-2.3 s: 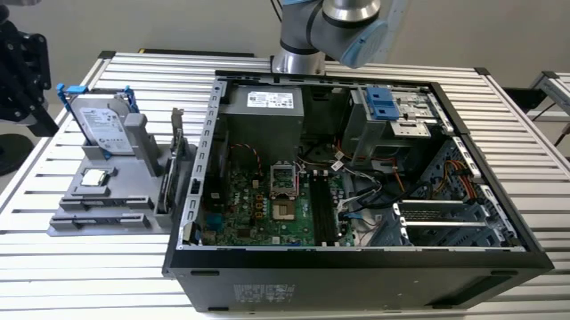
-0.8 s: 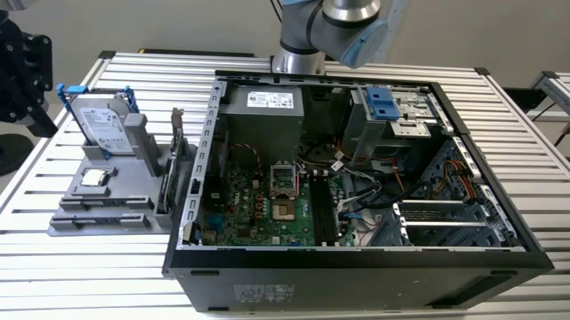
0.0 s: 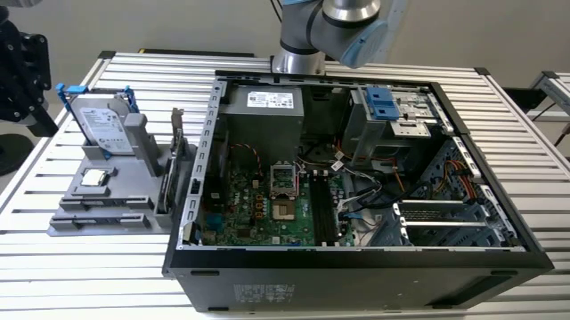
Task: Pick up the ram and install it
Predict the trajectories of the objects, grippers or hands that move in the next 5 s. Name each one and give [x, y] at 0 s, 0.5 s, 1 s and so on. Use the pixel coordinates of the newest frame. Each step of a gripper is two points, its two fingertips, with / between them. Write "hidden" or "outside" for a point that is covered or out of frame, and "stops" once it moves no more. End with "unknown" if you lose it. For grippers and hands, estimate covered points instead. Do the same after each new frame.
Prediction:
gripper: [48, 131]/[48, 131] [48, 131]/[48, 131] [48, 131]/[48, 131] [22, 150]/[58, 99] stops

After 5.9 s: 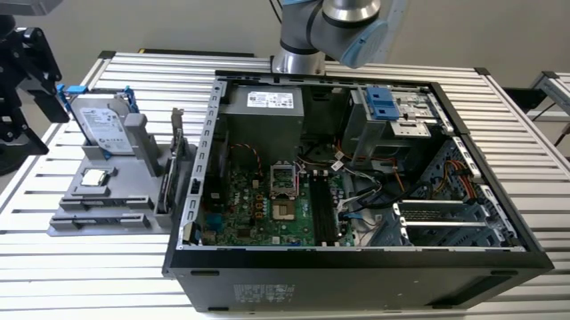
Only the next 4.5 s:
gripper: [27, 155]/[62, 105] [29, 158]/[63, 107] [31, 160]/[65, 110] [33, 163]/[66, 113] [34, 165]/[67, 115] [36, 167]/[68, 117] [37, 169]/[69, 119] [38, 171]/[70, 121] stops

